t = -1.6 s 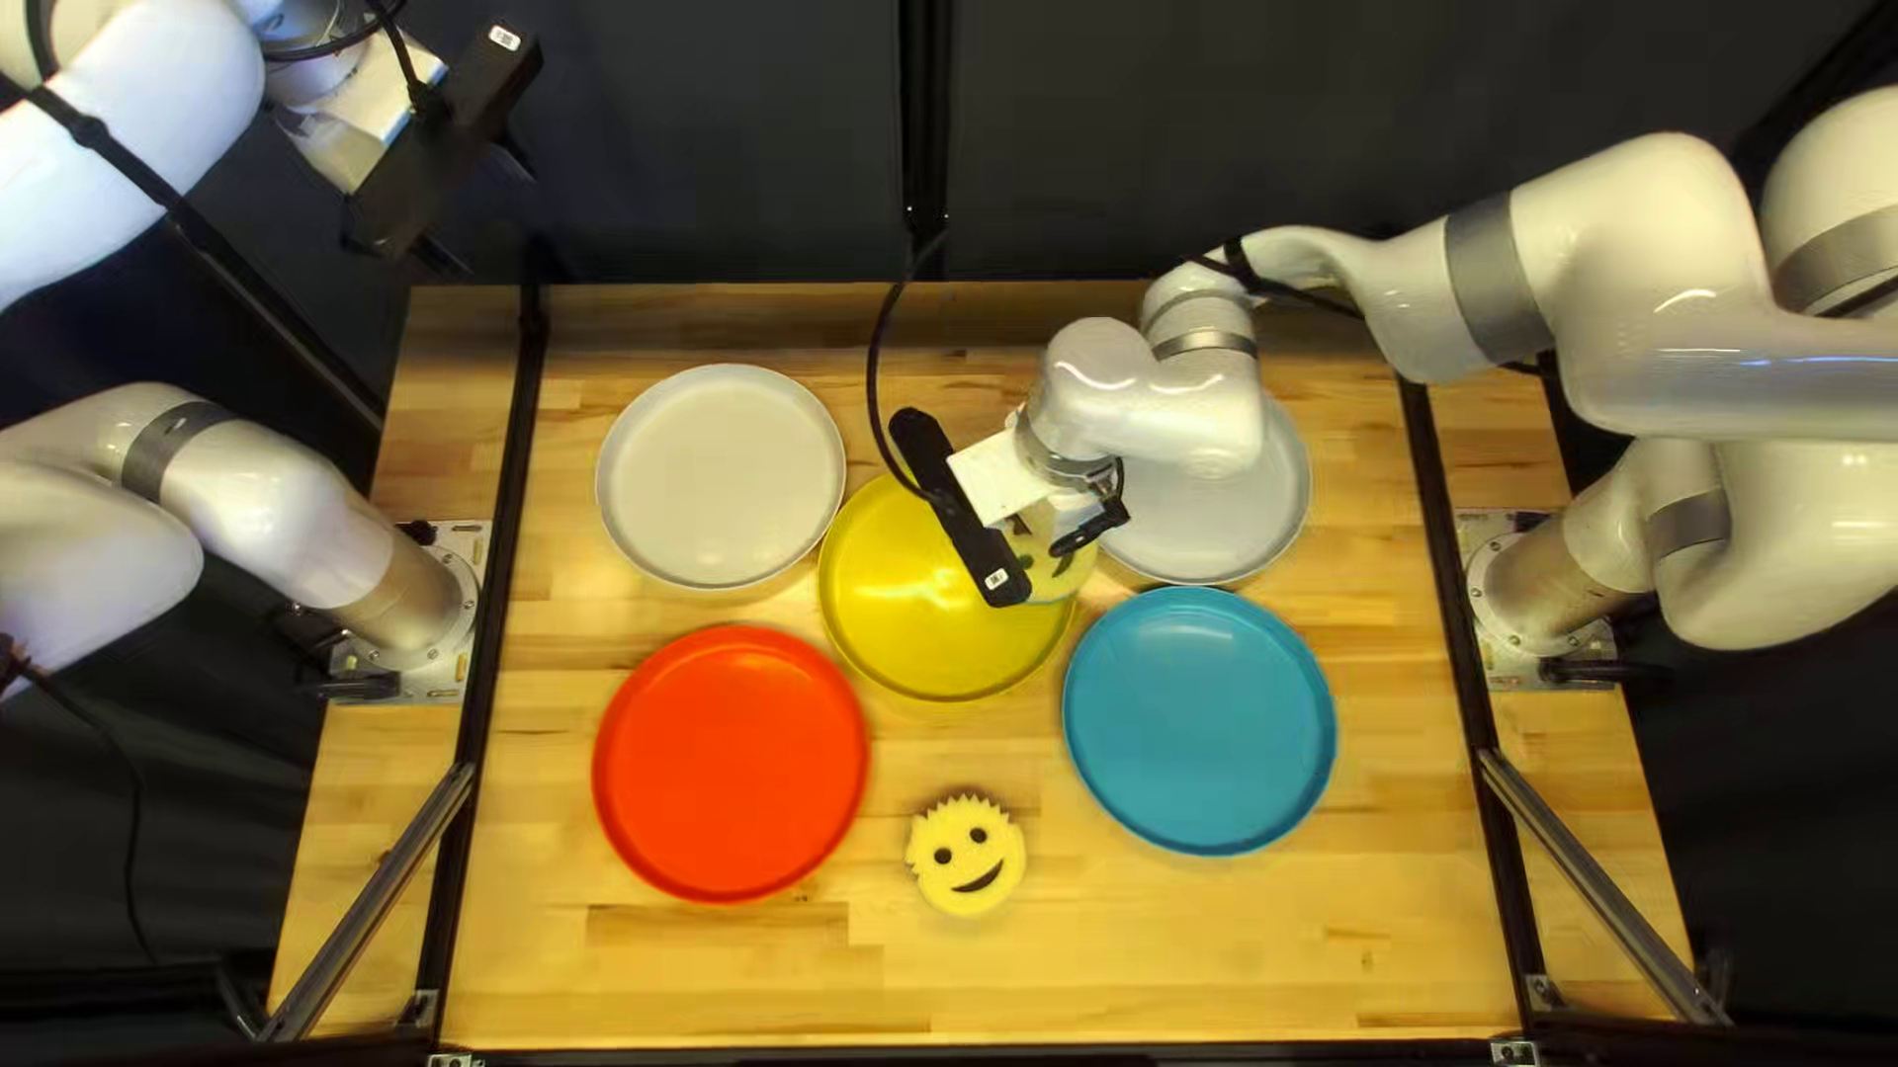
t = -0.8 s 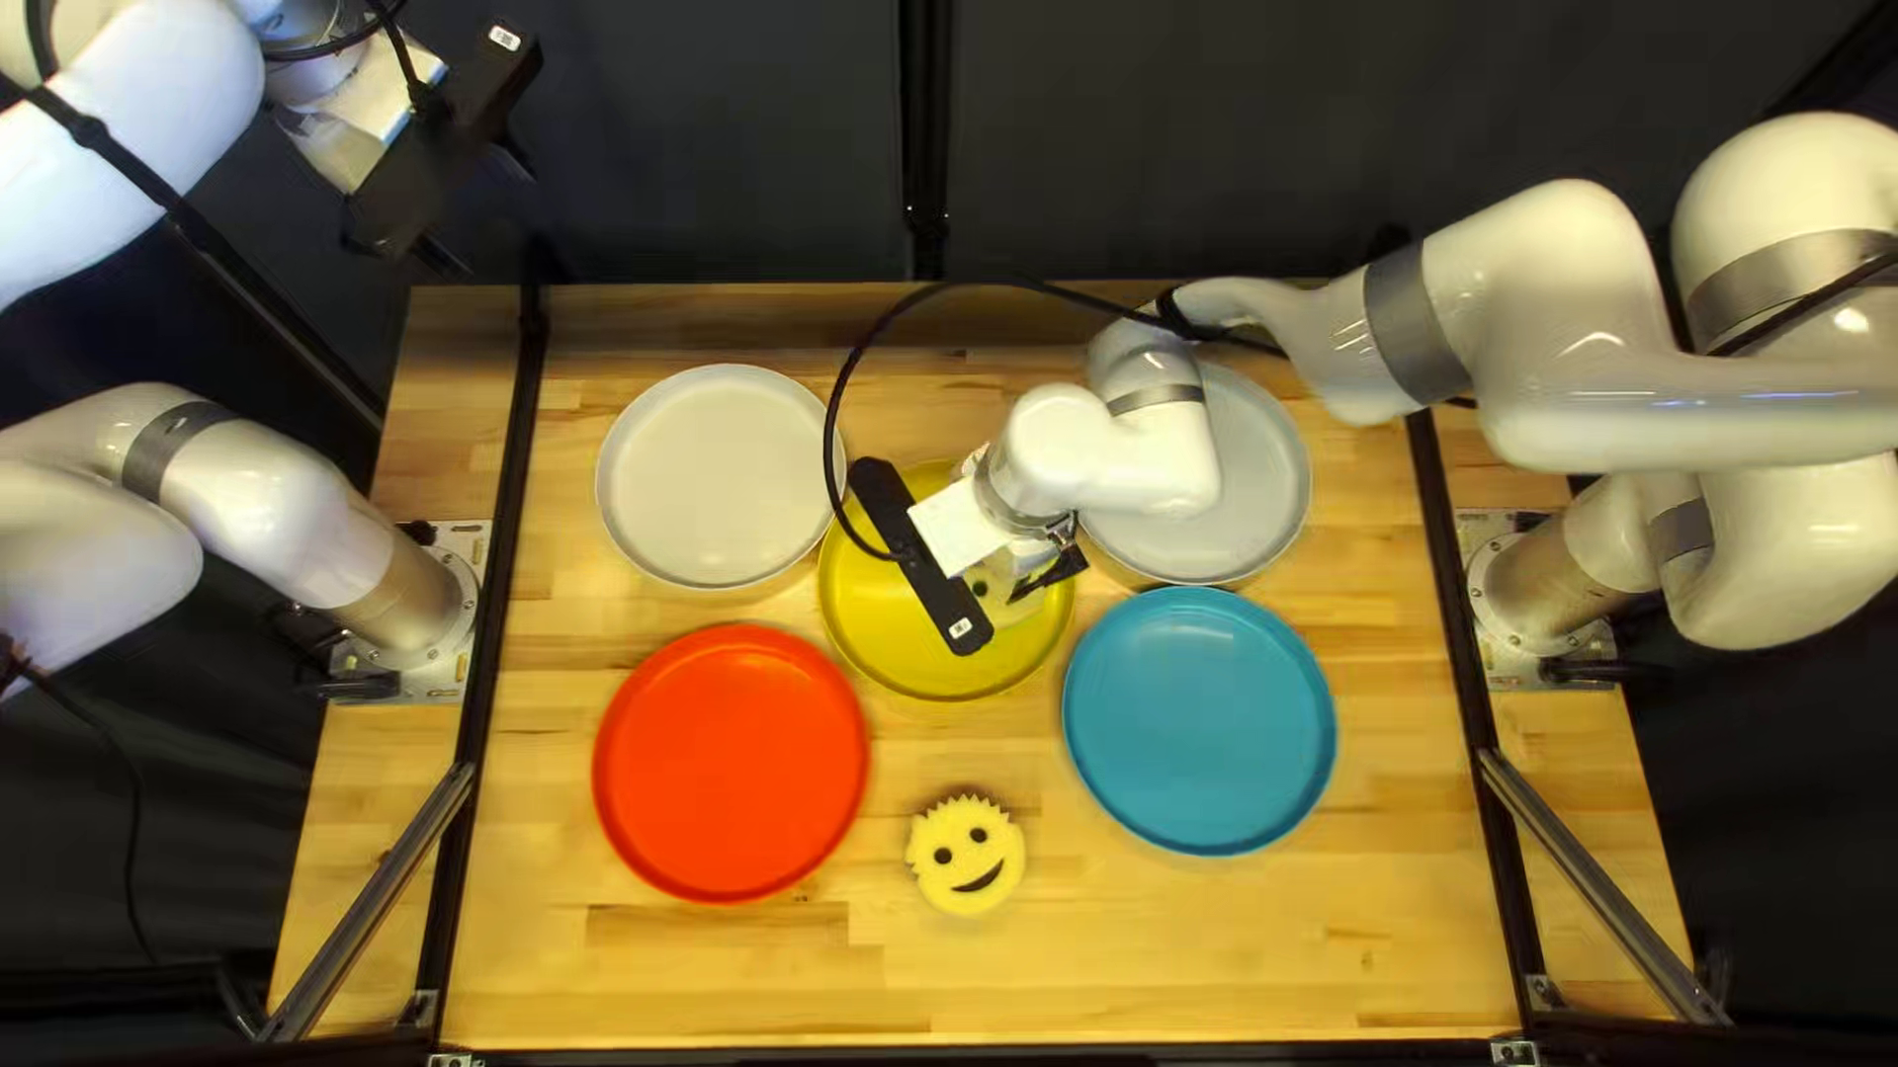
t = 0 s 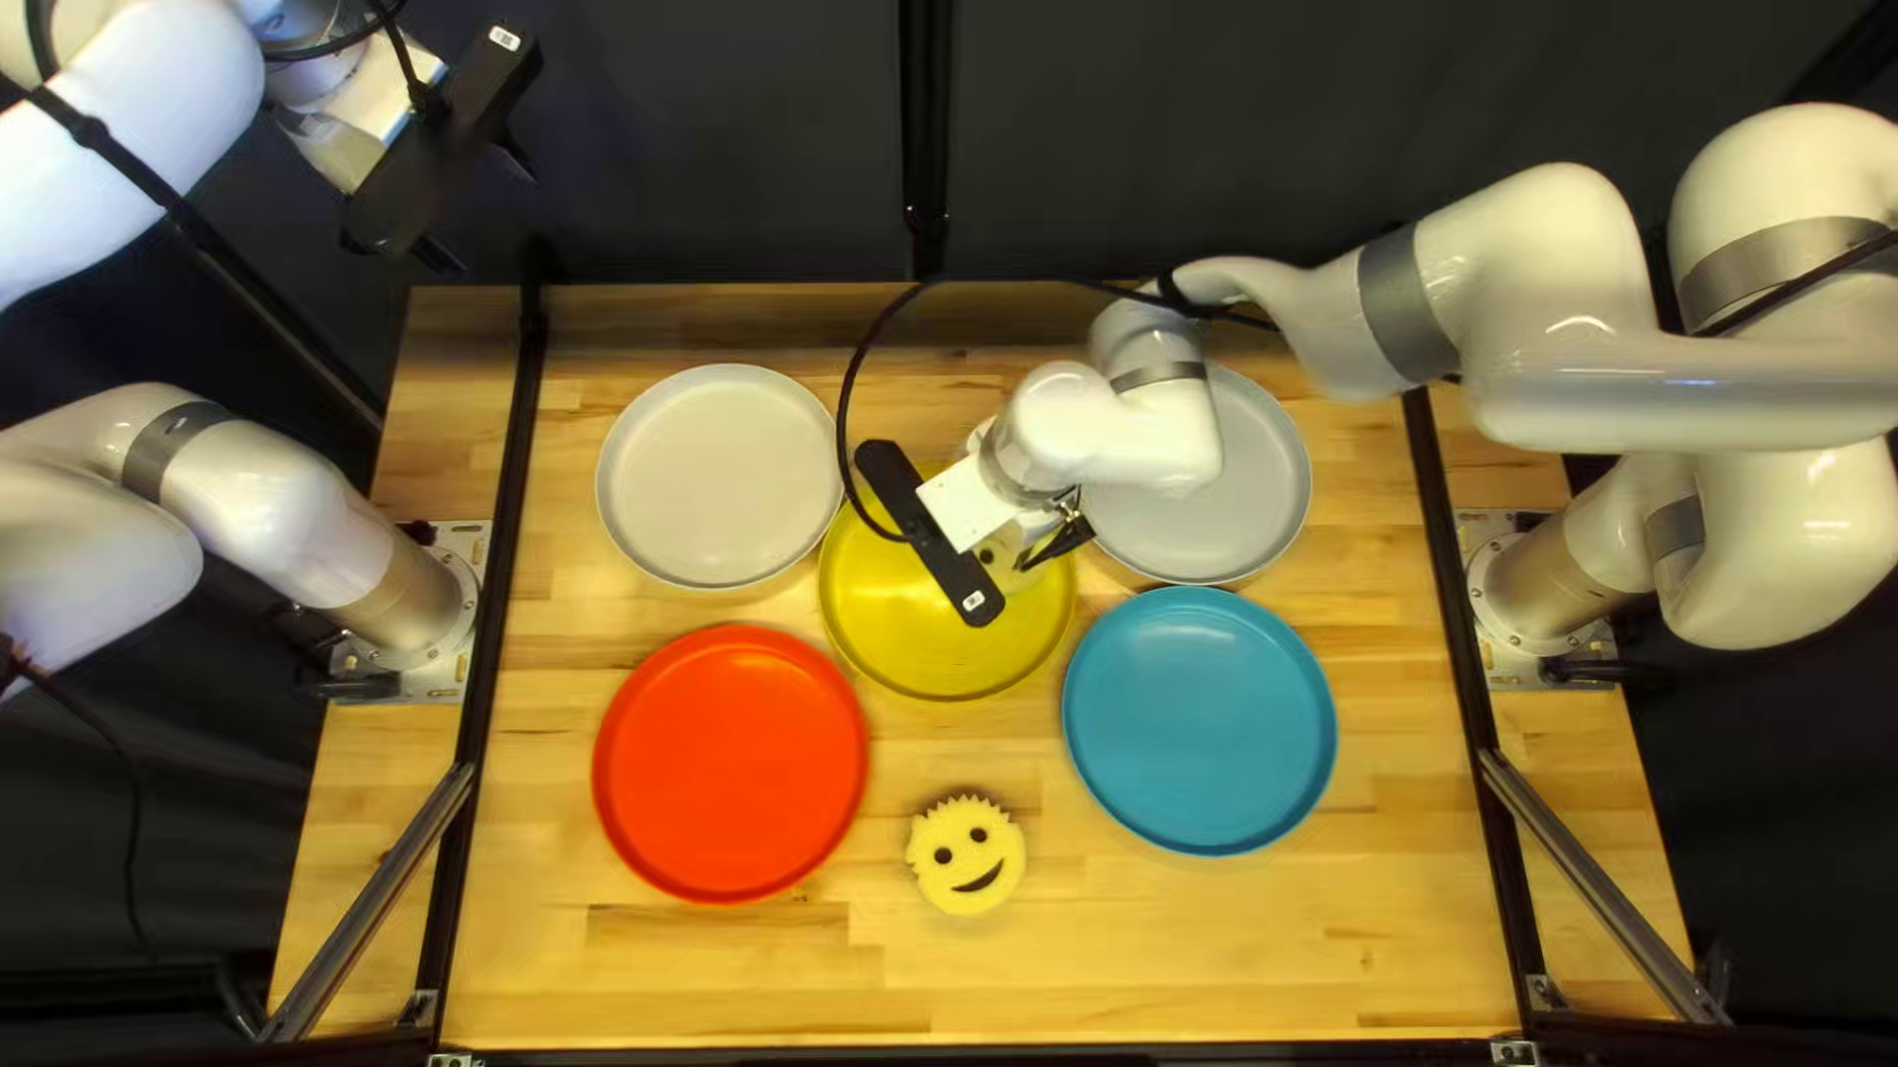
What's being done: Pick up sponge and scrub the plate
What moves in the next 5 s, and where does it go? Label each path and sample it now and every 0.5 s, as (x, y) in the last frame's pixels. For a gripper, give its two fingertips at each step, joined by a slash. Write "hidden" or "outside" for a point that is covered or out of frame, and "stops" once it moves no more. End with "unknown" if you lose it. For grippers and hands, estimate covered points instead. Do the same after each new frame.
yellow and green smiley sponge: (1011, 551) (1008, 580) (992, 583) (955, 539) (937, 518) (929, 523) (920, 529) (914, 546) (916, 589) (930, 537) (929, 558)
robot's right gripper: (987, 512)/(987, 512) (986, 508)/(986, 508) (953, 558)/(953, 558) (932, 497)/(932, 497) (920, 492)/(920, 492) (895, 551)/(895, 551) (901, 499)/(901, 499) (897, 509)/(897, 509) (897, 563)/(897, 563) (913, 500)/(913, 500) (921, 492)/(921, 492)

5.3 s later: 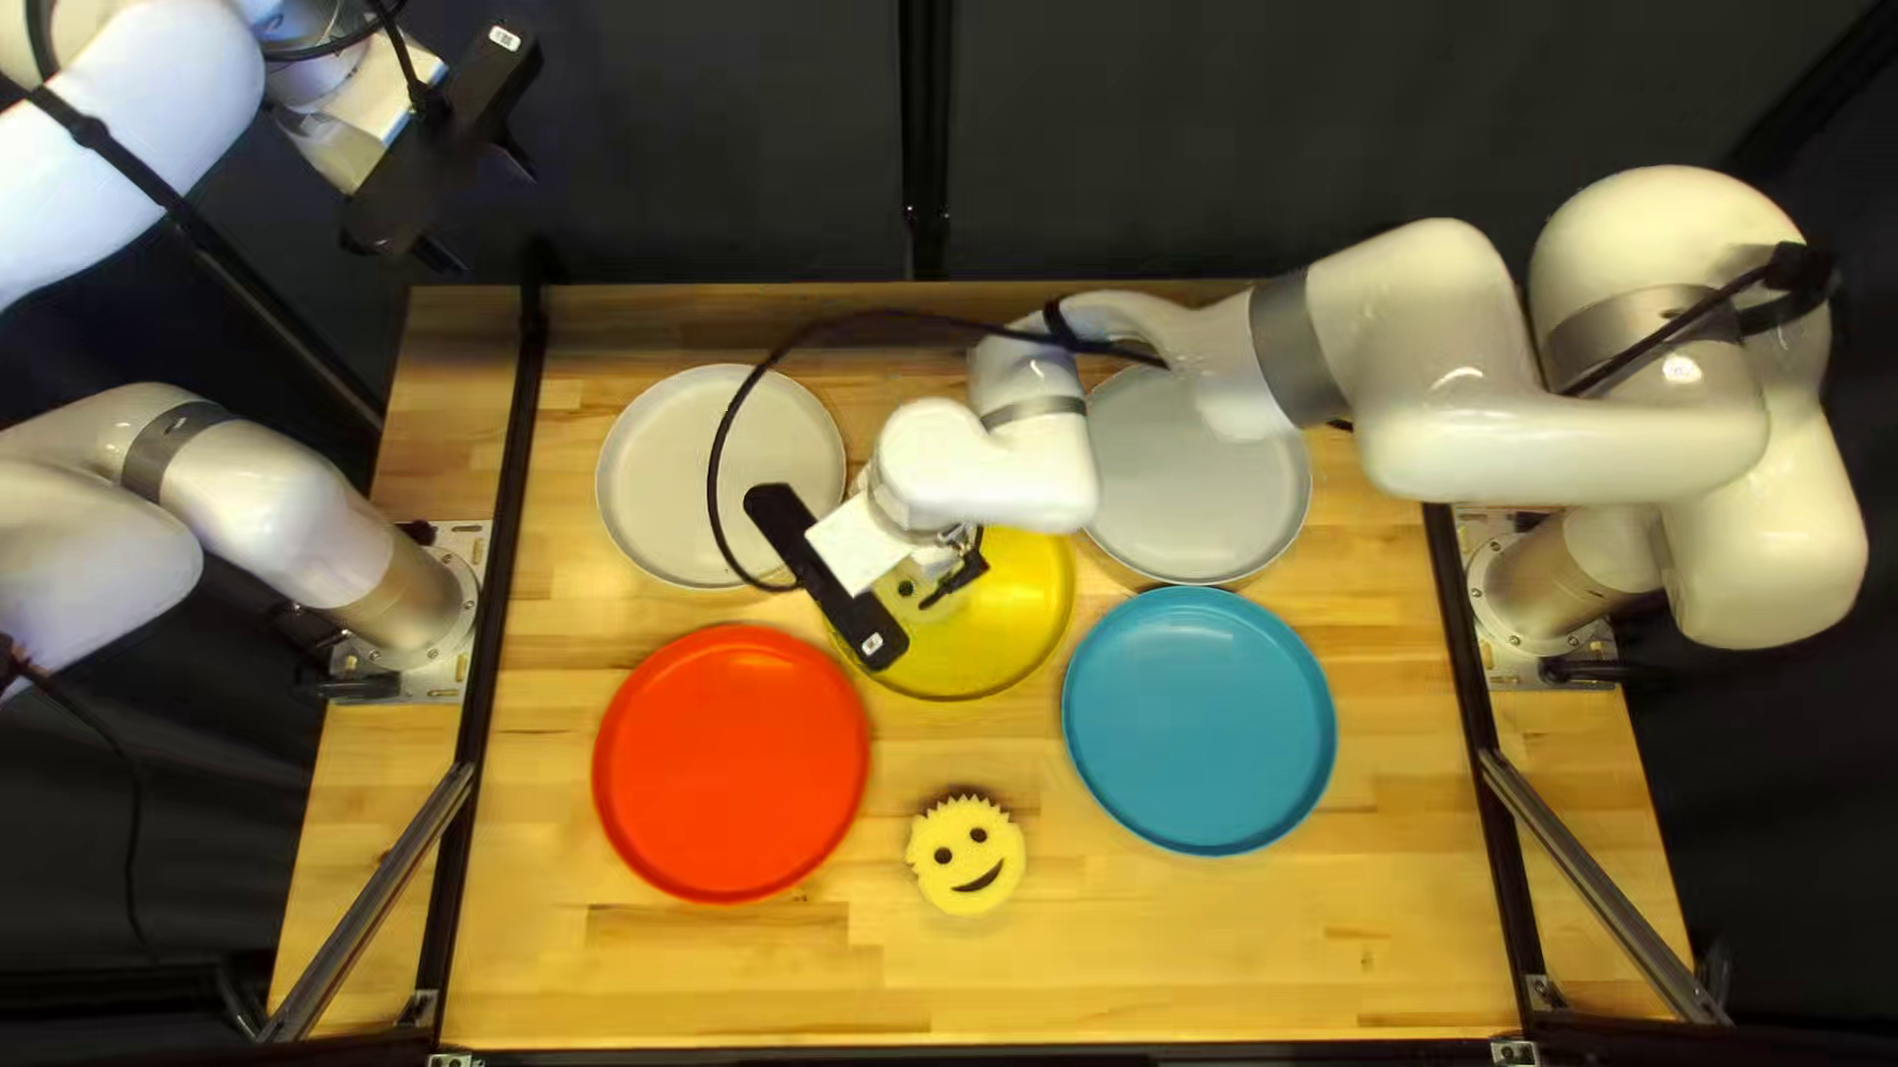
yellow and green smiley sponge: (928, 581) (948, 561) (961, 516) (961, 597) (972, 557) (987, 536) (991, 612) (1003, 593) (1014, 525) (1009, 594) (1017, 557)
robot's right gripper: (905, 537)/(905, 537) (917, 532)/(917, 532) (940, 475)/(940, 475) (929, 560)/(929, 560) (943, 514)/(943, 514) (957, 472)/(957, 472) (956, 572)/(956, 572) (964, 540)/(964, 540) (975, 480)/(975, 480) (971, 550)/(971, 550) (979, 518)/(979, 518)

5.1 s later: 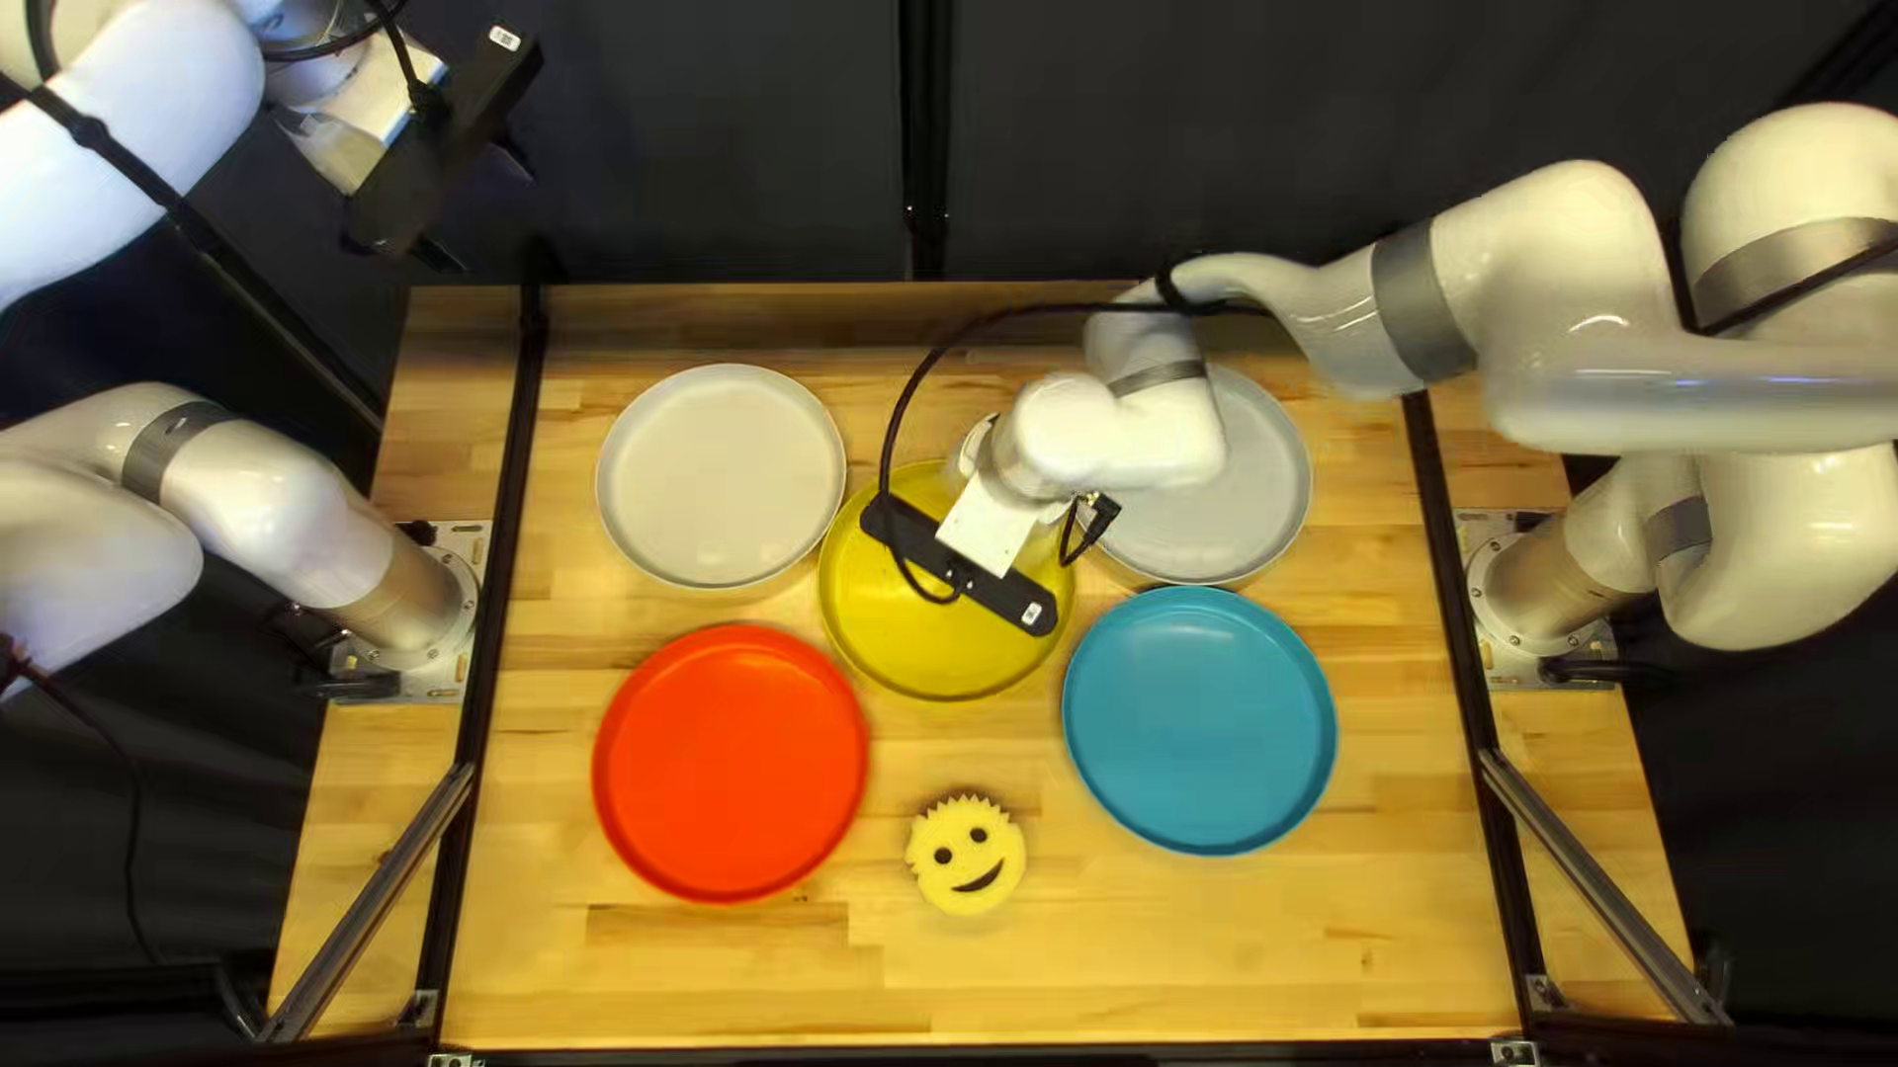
yellow and green smiley sponge: (1020, 542) (1025, 545) (1007, 540) (988, 535) (975, 567) (965, 619) (964, 570) (960, 518) (974, 501) (988, 395) (967, 349)
robot's right gripper: (983, 505)/(983, 505) (983, 512)/(983, 512) (964, 578)/(964, 578) (946, 533)/(946, 533) (946, 489)/(946, 489) (926, 577)/(926, 577) (930, 546)/(930, 546) (934, 485)/(934, 485) (955, 481)/(955, 481) (989, 362)/(963, 330) (1060, 305)/(1020, 231)

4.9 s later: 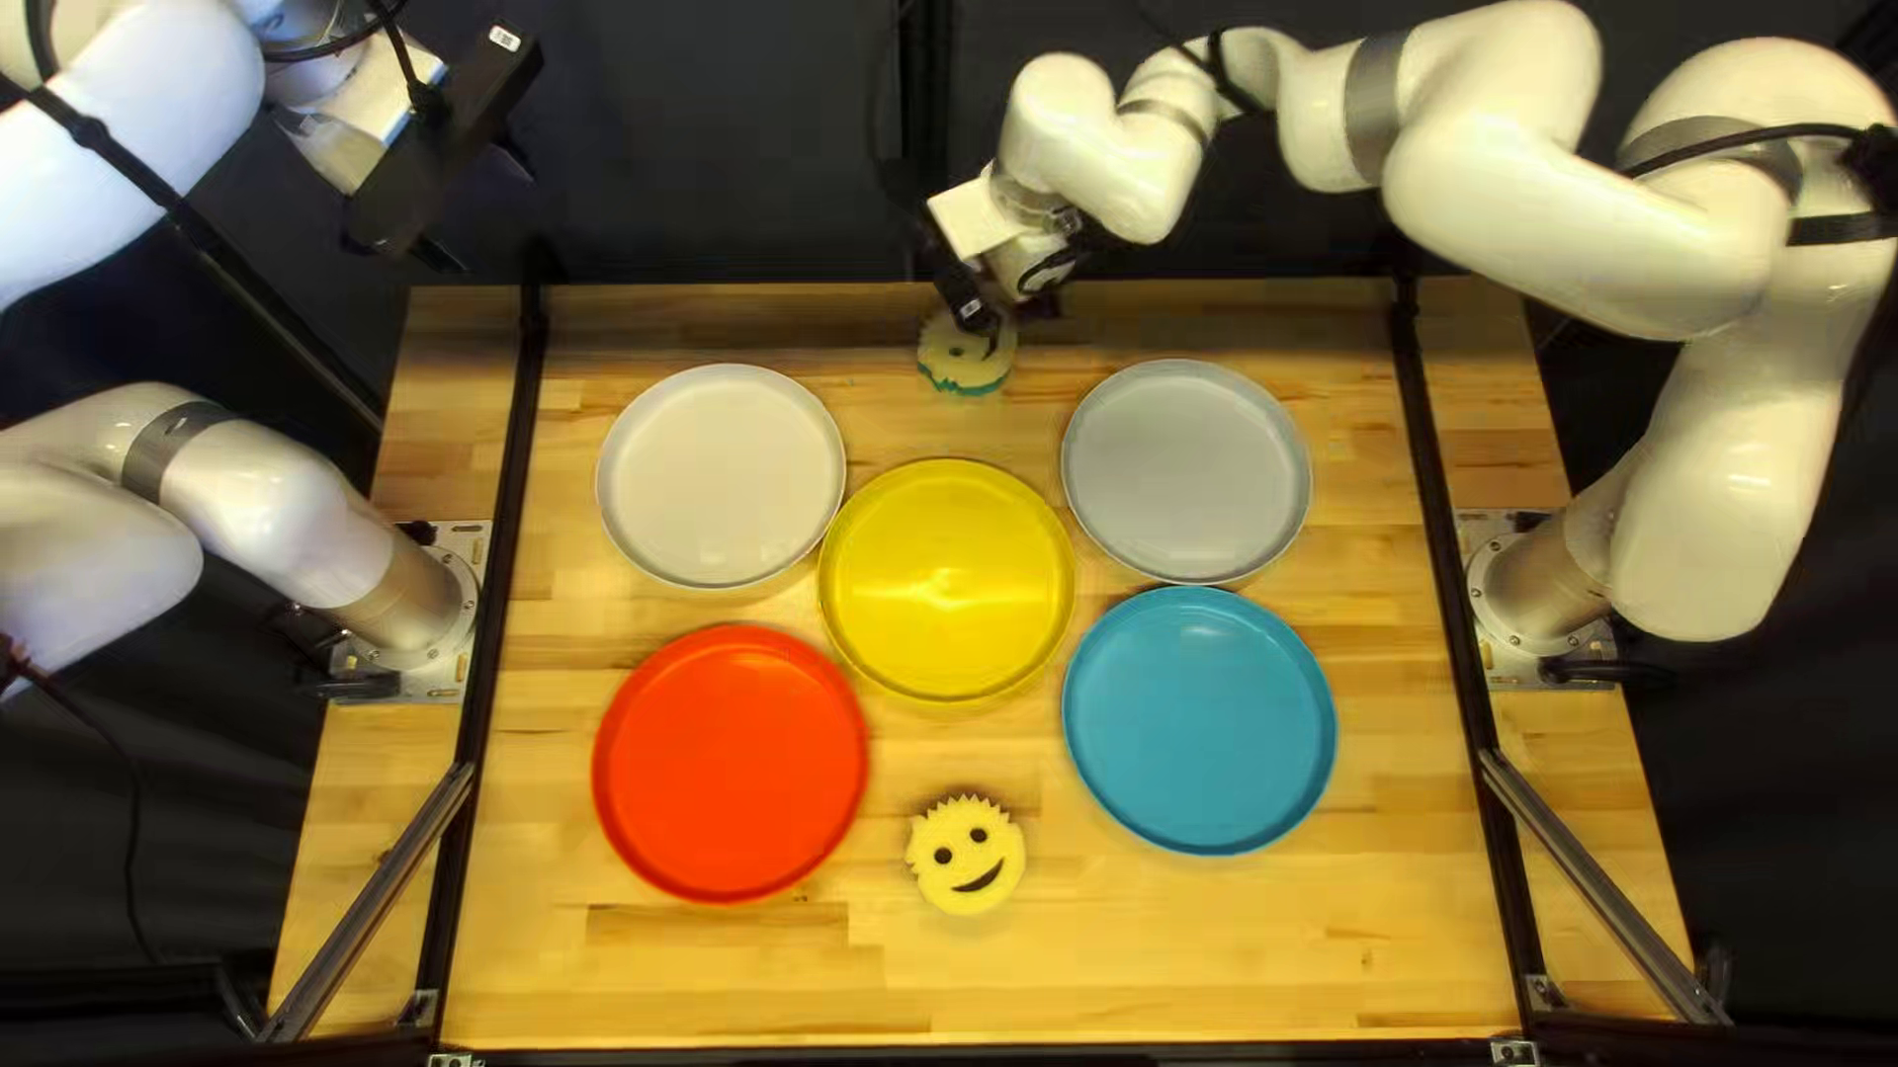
robot's left gripper: (516, 174)/(447, 263) (516, 174)/(447, 263) (516, 174)/(447, 263) (516, 174)/(447, 263) (516, 174)/(447, 263) (517, 175)/(448, 264) (619, 291)/(545, 379) (652, 345)/(576, 433) (734, 436)/(657, 525) (830, 548)/(757, 638) (869, 596)/(797, 685)
robot's right gripper: (1027, 316)/(984, 243) (1215, 286)/(1188, 203) (1439, 253)/(1426, 157) (1543, 224)/(1536, 121) stops

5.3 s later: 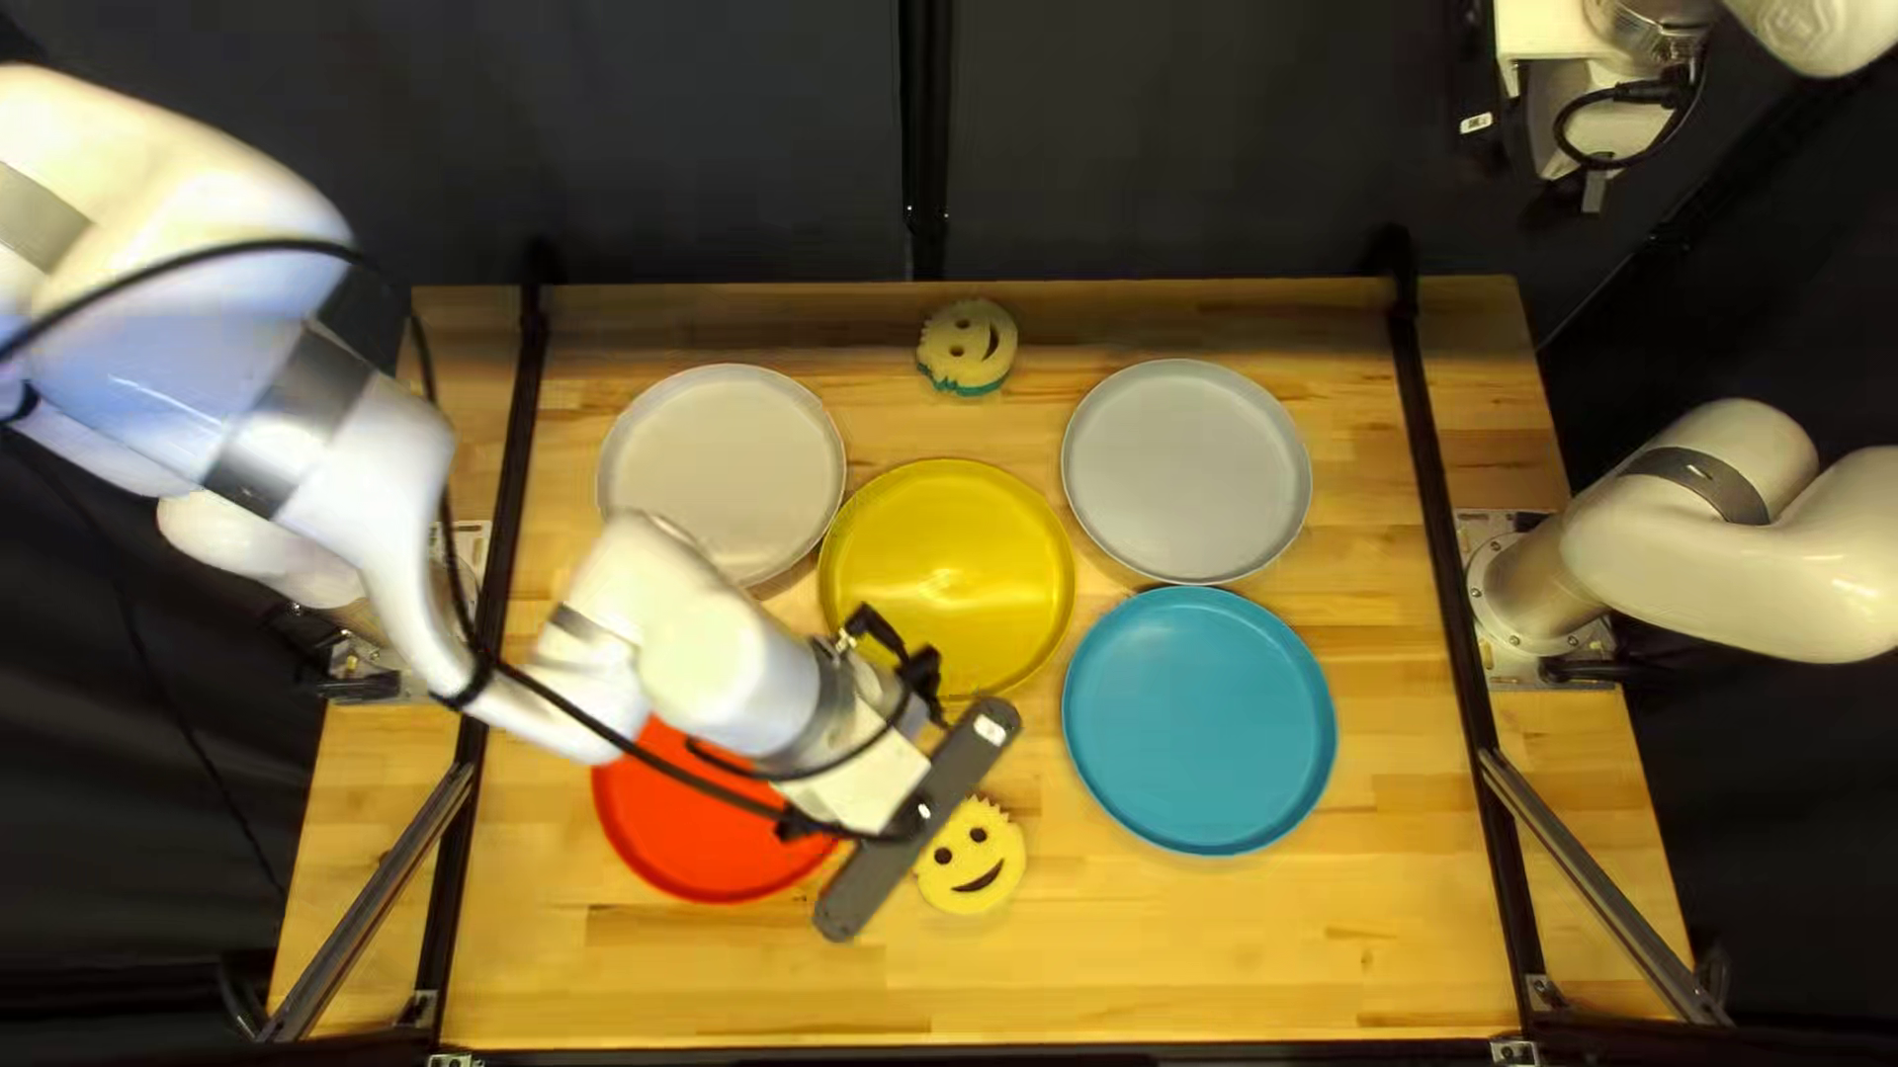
yellow spiky smiley sponge: (964, 854) (964, 854) (964, 854) (964, 854) (964, 854) (962, 857) (958, 858) (918, 848) (833, 830) (799, 827) (807, 830)
robot's left gripper: (924, 712)/(849, 802) (971, 791)/(895, 876) (980, 792)/(905, 876) (996, 869)/(920, 953) (979, 870)/(908, 951) (945, 903)/(945, 903) (940, 901)/(940, 901) (900, 884)/(900, 884) (798, 860)/(798, 860) (777, 867)/(777, 867) (777, 867)/(777, 867)

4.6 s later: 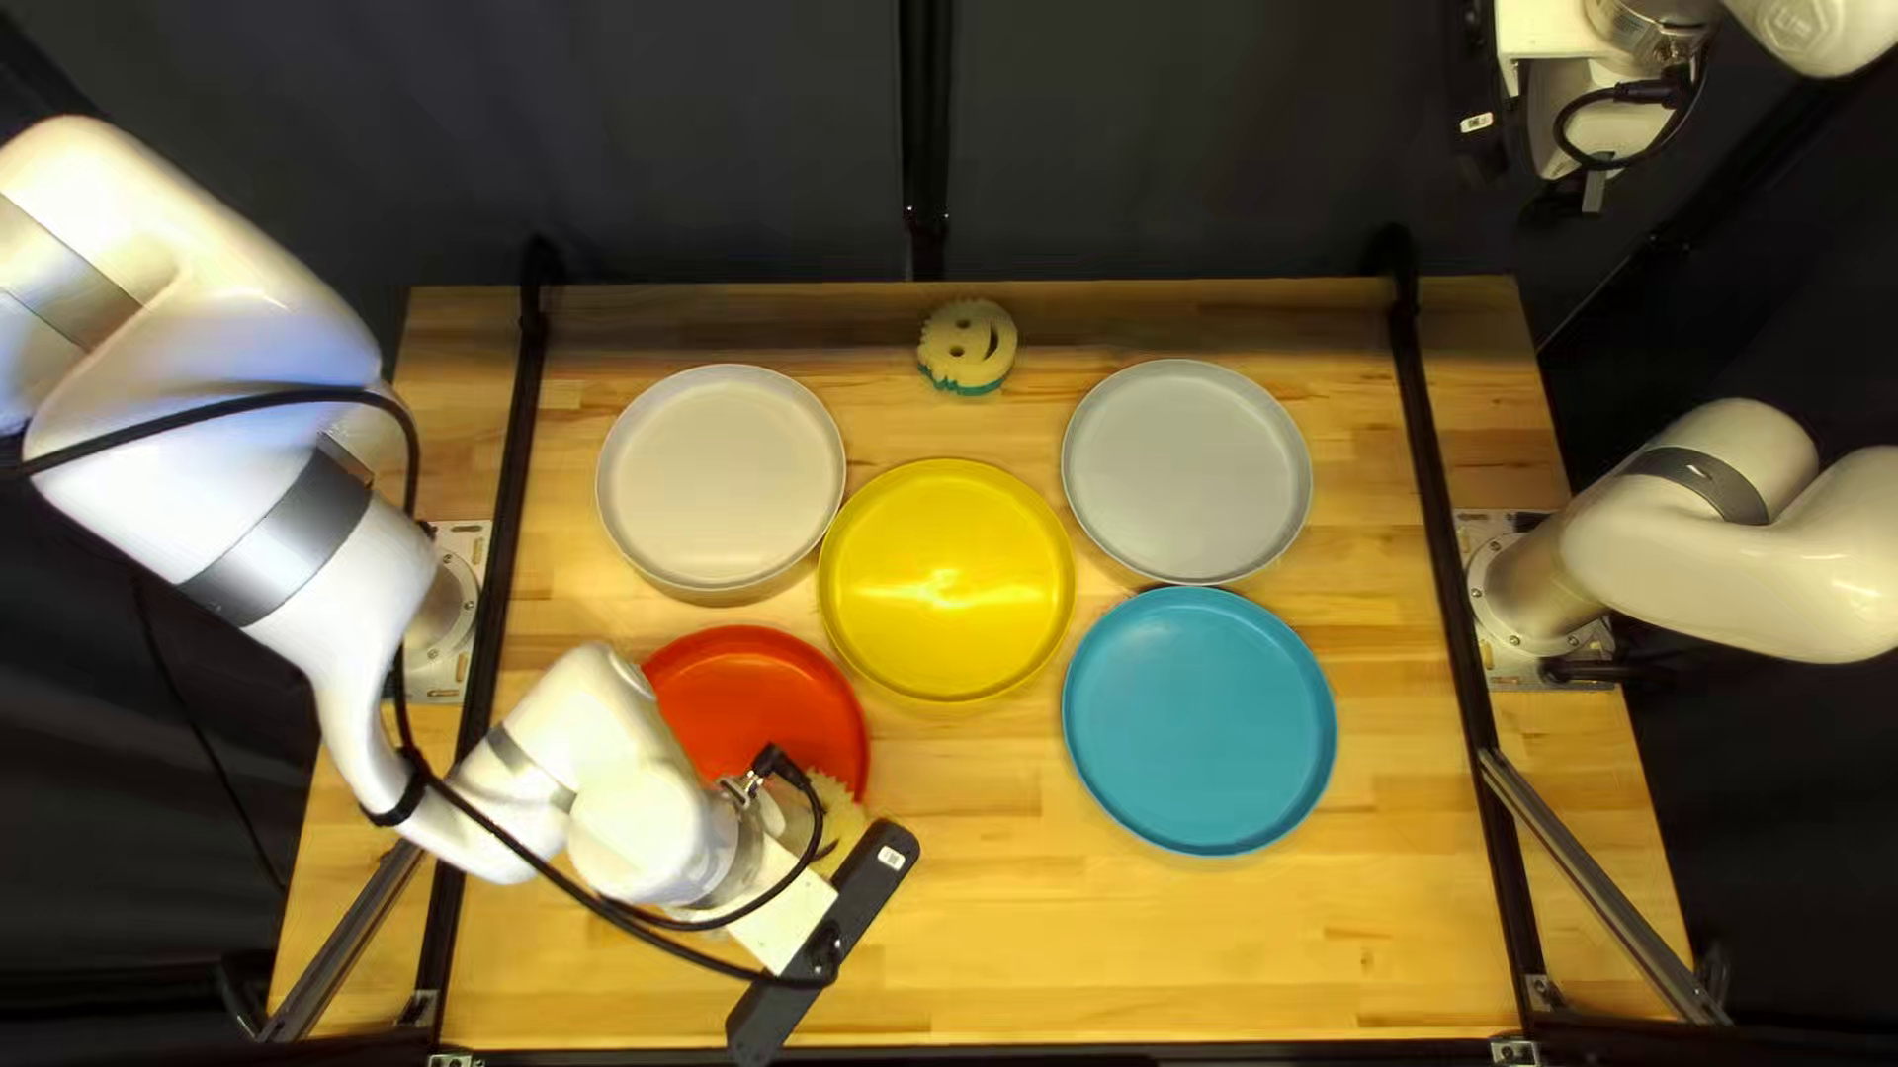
yellow spiky smiley sponge: (807, 830) (806, 829) (795, 816) (783, 802) (772, 790) (762, 785) (731, 799) (742, 742) (755, 701) (733, 718) (705, 743)
robot's left gripper: (777, 867)/(777, 867) (777, 867)/(777, 867) (769, 863)/(769, 863) (748, 846)/(748, 846) (759, 813)/(759, 813) (765, 781)/(765, 781) (712, 848)/(712, 848) (731, 805)/(731, 805) (753, 750)/(753, 750) (694, 824)/(694, 824) (674, 841)/(674, 841)

